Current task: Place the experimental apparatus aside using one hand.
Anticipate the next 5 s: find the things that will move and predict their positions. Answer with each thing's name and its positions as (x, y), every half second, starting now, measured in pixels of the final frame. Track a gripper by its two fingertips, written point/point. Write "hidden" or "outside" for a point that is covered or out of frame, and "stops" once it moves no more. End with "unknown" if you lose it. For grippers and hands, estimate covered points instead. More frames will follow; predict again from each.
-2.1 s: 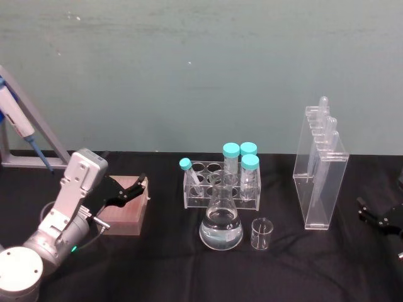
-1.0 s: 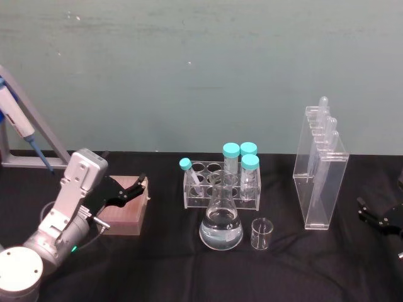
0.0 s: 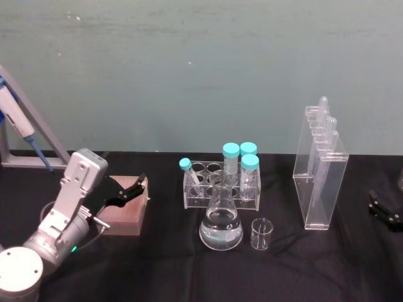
robot's right gripper: (375, 195)/outside (360, 185)/outside (342, 174)/(387, 160) (323, 164)/(368, 154) (314, 152)/(360, 145) (312, 145)/(357, 139) (310, 142)/(354, 138) (310, 142)/(353, 138) (306, 143)/(349, 139) stops

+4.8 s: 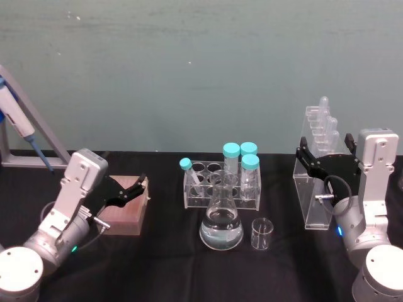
robot's right gripper: (306, 143)/(349, 139) (305, 143)/(347, 140) (303, 143)/(345, 140) (302, 144)/(343, 141) (302, 144)/(343, 141) (303, 144)/(343, 141) (310, 143)/(335, 141) (310, 143)/(335, 141) (310, 143)/(336, 141) (311, 141)/(337, 139) (315, 139)/(341, 137)

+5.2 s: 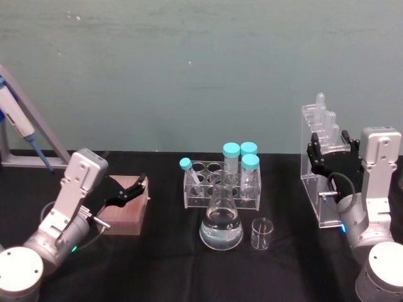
clear acrylic rack with droppers: (324, 163) (331, 162) (341, 161) (351, 159) (363, 158) (373, 159) (382, 161) (391, 161) (393, 161) stops
robot's right gripper: (318, 138)/(344, 136) (325, 137)/(351, 135) (336, 136)/(362, 134) (348, 134)/(375, 132) (362, 132)/(389, 132) (375, 134)/(402, 134) (386, 135)/outside (397, 135)/outside (402, 134)/outside outside outside

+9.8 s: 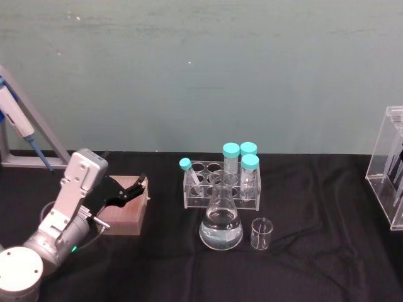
robot's right gripper: outside (402, 143)/outside (402, 143)/outside (401, 143)/outside (402, 140)/outside outside outside (390, 122)/outside (353, 131)/(398, 115) (329, 150)/(368, 131) (315, 174)/(347, 152)

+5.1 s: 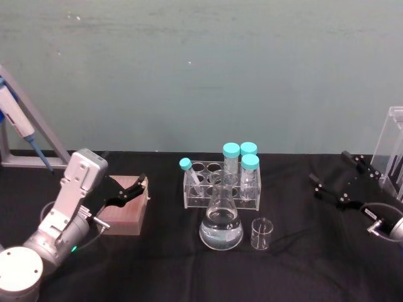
robot's right gripper: (313, 179)/(344, 157) (301, 196)/(328, 171) (286, 211)/(308, 184) (273, 218)/(293, 189) (265, 229)/(283, 197) (260, 237)/(276, 205) (255, 238)/(270, 206) (253, 240)/(267, 208) (251, 242)/(266, 211) stops

